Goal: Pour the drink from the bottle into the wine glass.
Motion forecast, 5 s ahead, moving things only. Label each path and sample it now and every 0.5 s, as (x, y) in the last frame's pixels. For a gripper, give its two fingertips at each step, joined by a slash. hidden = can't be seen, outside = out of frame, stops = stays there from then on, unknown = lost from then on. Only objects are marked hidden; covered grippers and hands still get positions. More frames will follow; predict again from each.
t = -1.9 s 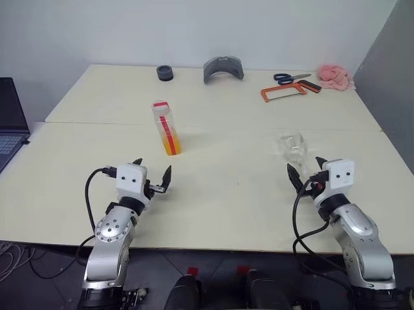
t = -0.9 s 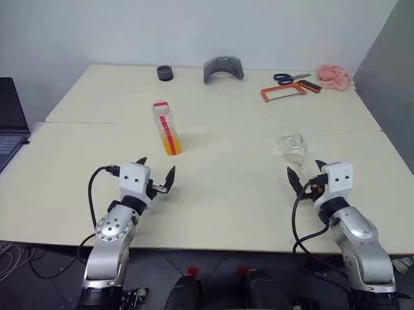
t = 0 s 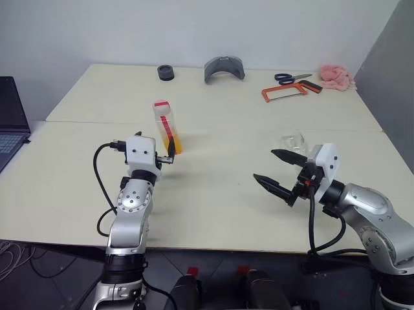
clear bottle with orange drink: (167, 130) (167, 130) (167, 130) (167, 130) (167, 130) (169, 129) (184, 135) (229, 167) (230, 170) stops
bottle cap with red stripe: (161, 107) (161, 107) (161, 107) (161, 107) (161, 107) (164, 105) (180, 110) (231, 144) (234, 150) stops
left gripper: (140, 131)/(172, 136) (148, 123)/(179, 127) (149, 117)/(181, 118) (148, 110)/(178, 110) (149, 109)/(179, 110) (156, 110)/(175, 111) (173, 114)/(193, 116) (243, 153)/(249, 163) (245, 159)/(250, 171) stops
right gripper: (253, 174)/(271, 151) (250, 176)/(266, 151) (245, 172)/(260, 146) (243, 172)/(258, 146) (244, 172)/(258, 146) (244, 172)/(259, 146) (245, 167)/(261, 141) (243, 151)/(263, 125) (223, 158)/(240, 132) (223, 151)/(232, 141) (225, 154)/(235, 140)

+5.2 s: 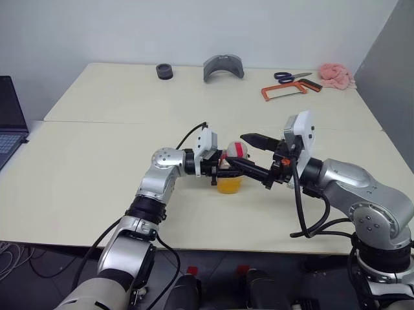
clear bottle with orange drink: (232, 169) (235, 167) (235, 167) (235, 167) (236, 170) (238, 167) (240, 163) (241, 162) (240, 162) (241, 163) (242, 169)
bottle cap with red stripe: (237, 150) (240, 148) (240, 149) (240, 147) (241, 152) (242, 147) (244, 142) (245, 143) (245, 143) (246, 144) (248, 151)
left gripper: (246, 159)/(252, 170) (249, 158)/(255, 170) (249, 158)/(255, 170) (248, 158)/(254, 169) (251, 161)/(257, 173) (253, 156)/(258, 168) (255, 152)/(260, 162) (256, 151)/(261, 162) (256, 151)/(261, 162) (256, 153)/(261, 165) (256, 160)/(262, 172)
right gripper: (225, 158)/(240, 136) (222, 154)/(239, 136) (221, 154)/(237, 134) (223, 149)/(235, 137) (228, 164)/(232, 142) (228, 162)/(244, 132) (222, 147)/(247, 128) (233, 148)/(259, 133) (231, 144)/(254, 131) (230, 144)/(243, 134) (235, 160)/(241, 140)

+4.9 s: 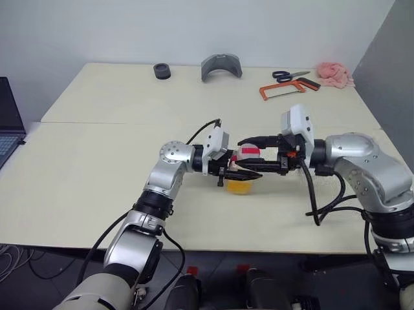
clear bottle with orange drink: (243, 170) (239, 163) (241, 163) (242, 163) (241, 165) (239, 167) (236, 168) (238, 168) (238, 165) (239, 161) (239, 161)
bottle cap with red stripe: (249, 153) (244, 143) (246, 143) (246, 145) (244, 148) (244, 148) (241, 149) (243, 149) (245, 146) (245, 140) (246, 140)
left gripper: (257, 163)/(263, 176) (254, 152)/(259, 163) (256, 152)/(262, 163) (256, 153)/(262, 165) (256, 156)/(261, 168) (254, 159)/(258, 171) (252, 159)/(257, 171) (253, 159)/(257, 171) (251, 156)/(257, 168) (254, 151)/(259, 162) (254, 151)/(259, 162)
right gripper: (235, 162)/(237, 143) (236, 154)/(253, 130) (233, 146)/(256, 129) (230, 145)/(251, 130) (228, 150)/(239, 135) (230, 160)/(236, 133) (224, 154)/(241, 126) (233, 151)/(252, 127) (240, 154)/(259, 130) (237, 154)/(256, 132) (238, 149)/(258, 128)

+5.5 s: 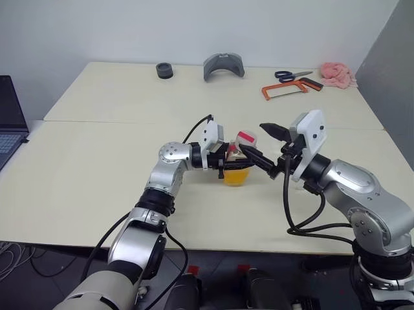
clear bottle with orange drink: (239, 161) (239, 161) (239, 161) (239, 161) (239, 161) (240, 162) (240, 162) (238, 161) (240, 161) (219, 153) (178, 134)
bottle cap with red stripe: (246, 140) (246, 140) (245, 140) (245, 140) (246, 141) (247, 141) (245, 141) (251, 139) (289, 132) (331, 168) (340, 187)
left gripper: (254, 151)/(259, 162) (254, 151)/(259, 162) (253, 151)/(258, 162) (252, 151)/(257, 162) (254, 152)/(259, 163) (254, 153)/(259, 164) (254, 153)/(259, 164) (253, 152)/(258, 163) (254, 151)/(259, 162) (229, 140)/(237, 150) (178, 118)/(192, 124)
right gripper: (239, 145)/(259, 125) (241, 145)/(261, 126) (243, 147)/(264, 127) (246, 147)/(267, 127) (238, 149)/(257, 129) (228, 147)/(245, 129) (227, 146)/(242, 130) (237, 138)/(248, 127) (275, 129)/(290, 121) (296, 155)/(313, 147) (252, 152)/(270, 136)

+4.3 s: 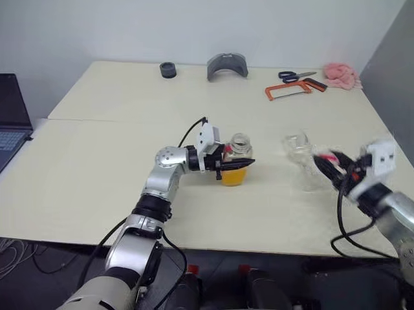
clear bottle with orange drink: (236, 160) (194, 141) (153, 123) (136, 125) (133, 128) (133, 129) (133, 129) (133, 129) (133, 129) (131, 129) (129, 130)
bottle cap with red stripe: (327, 161) (336, 180) (346, 198) (347, 202) (347, 202) (347, 202) (347, 202) (347, 202) (346, 201) stops
left gripper: (250, 149)/(256, 160) (198, 127)/(210, 134) (147, 105)/(164, 108) (123, 106)/(148, 108) (121, 114)/(151, 116) (120, 130)/(150, 132) (126, 149)/(154, 152) (189, 161)/(204, 181) (222, 171)/(227, 200) (229, 173)/(232, 203) (232, 174)/(235, 204)
right gripper: (313, 156)/(331, 151) (269, 153)/(287, 141) (225, 151)/(244, 130) (195, 153)/(214, 130) (187, 159)/(205, 136) (191, 167)/(208, 144) (207, 171)/(225, 150) (280, 147)/(287, 141) (295, 157)/(299, 154) (294, 164)/(297, 160) (293, 168)/(296, 164)

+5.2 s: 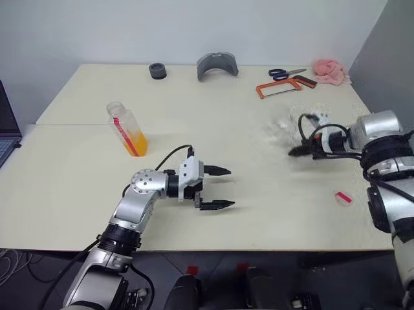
clear wine glass: (287, 141) (279, 125) (285, 138) (273, 144) (238, 137) (227, 134) (228, 135) (228, 135) (230, 135) stops
left gripper: (232, 172)/(235, 203) (218, 158)/(227, 185) (212, 154)/(221, 179) (201, 151)/(214, 175) (180, 145)/(198, 164) (168, 140)/(190, 156) (163, 141)/(186, 156) (156, 143)/(181, 157) (141, 140)/(167, 149) (126, 136)/(154, 141) (118, 129)/(147, 132)
right gripper: (288, 154)/(291, 150) (274, 145)/(278, 142) (274, 157)/(280, 154) (260, 161)/(265, 158) (229, 153)/(235, 151) (218, 157)/(231, 149) (225, 167)/(240, 153) (232, 179)/(248, 161) (225, 184)/(239, 162) (218, 190)/(231, 163) (213, 192)/(225, 162)

